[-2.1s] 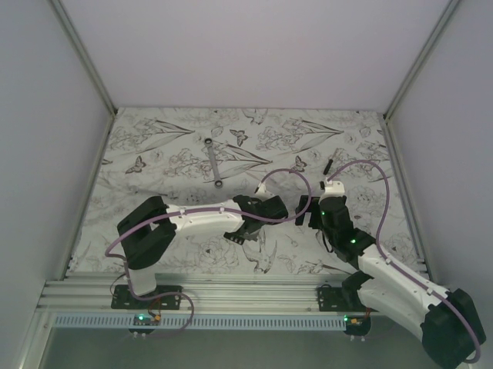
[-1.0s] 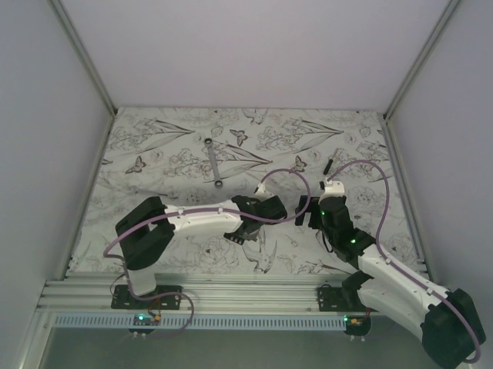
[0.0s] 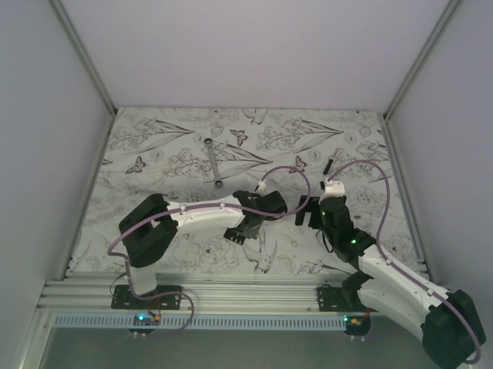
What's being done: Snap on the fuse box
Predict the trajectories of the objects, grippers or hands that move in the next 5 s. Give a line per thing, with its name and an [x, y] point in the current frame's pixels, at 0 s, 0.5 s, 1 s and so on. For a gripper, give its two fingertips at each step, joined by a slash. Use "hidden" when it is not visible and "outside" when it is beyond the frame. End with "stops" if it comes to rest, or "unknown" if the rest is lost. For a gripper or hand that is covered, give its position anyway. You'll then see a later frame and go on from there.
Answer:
robot's left gripper: [243, 234]/[244, 234] [242, 236]/[243, 237] [242, 238]/[243, 238] [242, 237]/[243, 238] [243, 231]/[247, 233] [243, 230]/[247, 232] [244, 234]/[245, 234] [243, 235]/[244, 236] [244, 235]/[244, 236] [254, 213]/[263, 215] [203, 225]/[222, 225]
robot's right gripper: [297, 209]/[322, 209] [297, 209]/[322, 209] [297, 209]/[322, 209] [297, 209]/[322, 209] [296, 209]/[322, 209] [296, 209]/[322, 209] [296, 209]/[322, 209] [296, 209]/[322, 209] [296, 209]/[321, 209] [293, 207]/[319, 205] [275, 188]/[300, 184]

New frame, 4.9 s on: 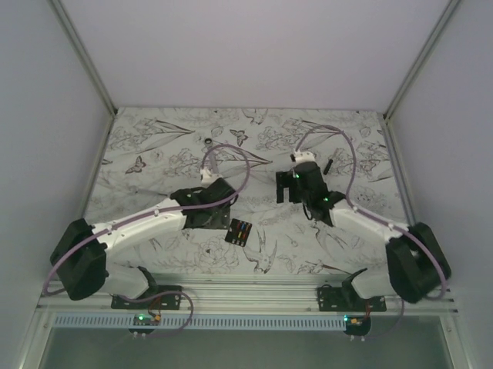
robot's left gripper: [204, 223]/[224, 224] [206, 234]/[227, 232] [216, 238]/[227, 238] [228, 240]/[234, 239] [227, 241]/[237, 240] [207, 235]/[228, 232] [184, 230]/[211, 226] [171, 231]/[199, 227] stops
robot's right gripper: [278, 191]/[302, 187] [265, 173]/[289, 170] [274, 182]/[298, 179] [278, 182]/[303, 180] [279, 180]/[303, 178] [277, 178]/[296, 177] [279, 181]/[292, 180] [251, 198]/[265, 196] [239, 227]/[253, 224] stops

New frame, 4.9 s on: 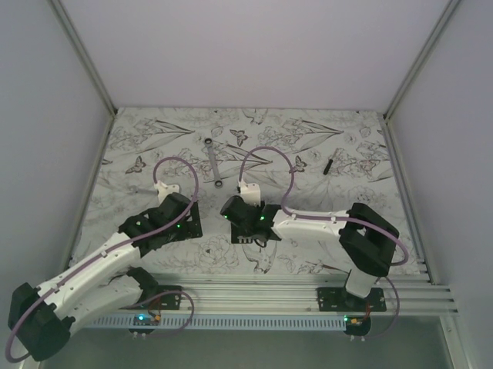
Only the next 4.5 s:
robot's left gripper: [170, 232]/[199, 228] [176, 234]/[203, 231] [213, 229]/[229, 226] [233, 226]/[239, 225] [238, 230]/[241, 230] [240, 231]/[242, 231] [243, 230]/[245, 230] [207, 203]/[231, 200] [138, 203]/[165, 195] [146, 197]/[172, 194]
robot's right gripper: [237, 228]/[254, 226] [234, 225]/[254, 222] [253, 221]/[267, 221] [250, 226]/[256, 225] [250, 229]/[255, 229] [250, 228]/[253, 228] [255, 225]/[258, 225] [291, 184]/[314, 185] [335, 190]/[360, 196] [331, 179]/[357, 182]

